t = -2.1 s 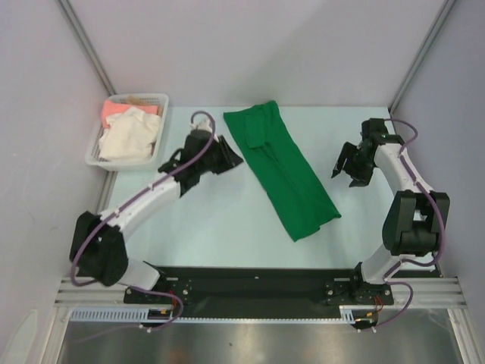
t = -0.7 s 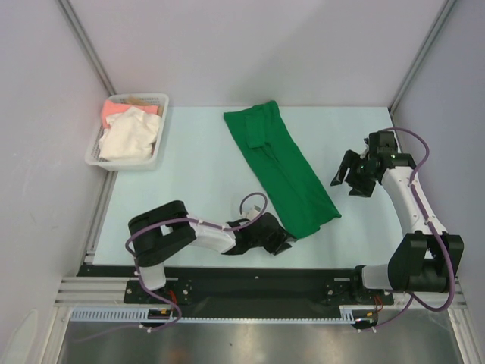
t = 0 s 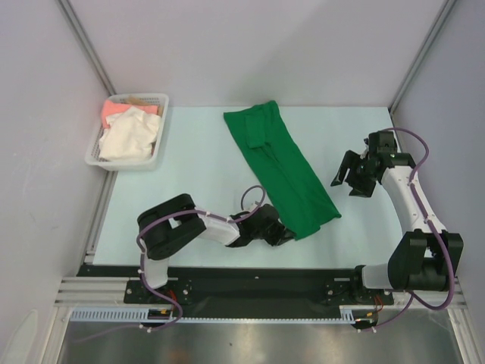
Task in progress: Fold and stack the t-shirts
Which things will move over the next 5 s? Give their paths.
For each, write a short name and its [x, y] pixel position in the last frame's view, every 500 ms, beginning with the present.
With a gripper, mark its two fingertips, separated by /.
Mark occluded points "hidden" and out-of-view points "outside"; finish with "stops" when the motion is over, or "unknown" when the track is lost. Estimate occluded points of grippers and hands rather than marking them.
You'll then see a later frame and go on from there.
green t-shirt: [282, 170] [278, 174] [265, 191] [262, 193] [262, 193] [262, 193] [262, 193] [262, 192] [262, 186] [262, 171] [262, 166]
robot's left gripper: [294, 235]/[294, 234] [280, 239]/[280, 239] [240, 259]/[240, 259] [224, 262]/[234, 258] [225, 261]/[232, 258] [225, 260]/[232, 258] [226, 261]/[236, 258] [233, 261]/[234, 260] [234, 248]/[234, 248] [234, 195]/[234, 195] [236, 177]/[236, 177]
robot's right gripper: [333, 185]/[350, 193] [326, 200]/[342, 207] [305, 226]/[321, 231] [294, 265]/[307, 268] [292, 258]/[298, 259] [288, 256]/[294, 258] [293, 258]/[293, 258] [293, 258]/[293, 258] [294, 241]/[294, 241] [291, 192]/[291, 192] [288, 175]/[288, 175]

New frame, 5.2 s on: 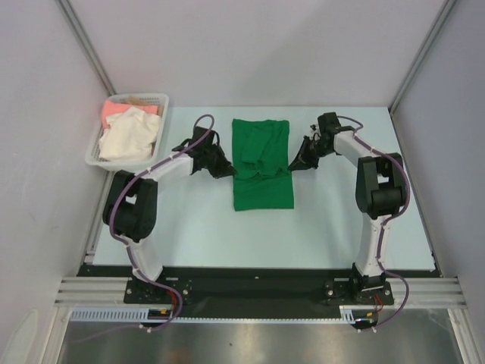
robot's left gripper: [236, 172]/[236, 172] [236, 171]/[236, 171] [236, 167]/[236, 167] [226, 156]/[233, 152] [253, 172]/[253, 172] [257, 162]/[257, 162] [250, 152]/[256, 150] [255, 188]/[255, 188] [245, 201]/[245, 201] [236, 201]/[243, 198] [231, 216]/[235, 205]
robot's right gripper: [289, 170]/[289, 170] [288, 167]/[288, 167] [288, 165]/[288, 165] [294, 146]/[302, 152] [270, 173]/[270, 173] [273, 163]/[273, 163] [284, 154]/[285, 155] [281, 185]/[281, 185] [291, 196]/[291, 196] [303, 193]/[308, 196] [287, 200]/[292, 210]

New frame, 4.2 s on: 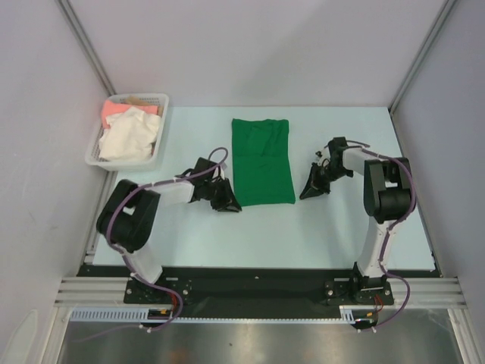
green t-shirt: [262, 162] [262, 162] [262, 162] [262, 162] [262, 162] [262, 162] [262, 162] [262, 162] [263, 186] [263, 209] [261, 192]
robot's left gripper: [239, 210]/[241, 209] [233, 209]/[240, 201] [238, 210]/[240, 199] [236, 211]/[236, 199] [238, 205]/[238, 201] [238, 205]/[239, 197] [236, 208]/[238, 198] [238, 203]/[238, 203] [238, 224]/[238, 224] [236, 257]/[236, 257] [228, 183]/[228, 183]
robot's right gripper: [301, 198]/[301, 198] [292, 199]/[301, 209] [290, 197]/[293, 205] [292, 201]/[292, 201] [290, 200]/[290, 200] [291, 200]/[291, 200] [291, 200]/[291, 200] [291, 199]/[291, 199] [293, 214]/[293, 214] [304, 249]/[304, 249] [293, 187]/[293, 187]

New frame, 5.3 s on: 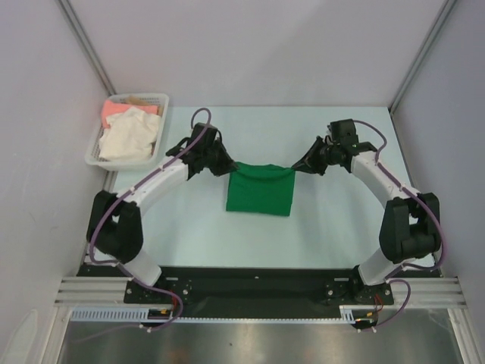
green t-shirt: [261, 189] [260, 186] [260, 186] [260, 185] [260, 185] [268, 179] [283, 169] [301, 158] [341, 137] [356, 127] [358, 125]
robot's left gripper: [238, 168]/[238, 168] [236, 160]/[236, 160] [232, 156]/[235, 154] [234, 154]/[238, 153] [230, 163]/[234, 163] [206, 186]/[212, 185] [202, 194]/[209, 193] [205, 201]/[212, 200] [204, 217]/[210, 216] [207, 223]/[212, 224] [207, 224]/[212, 224]
robot's right gripper: [294, 168]/[294, 168] [291, 163]/[291, 163] [290, 155]/[294, 159] [281, 164]/[284, 165] [285, 168]/[291, 173] [282, 167]/[298, 174] [283, 177]/[284, 177] [328, 141]/[328, 141] [368, 128]/[368, 128] [375, 116]/[375, 116] [370, 114]/[390, 107]

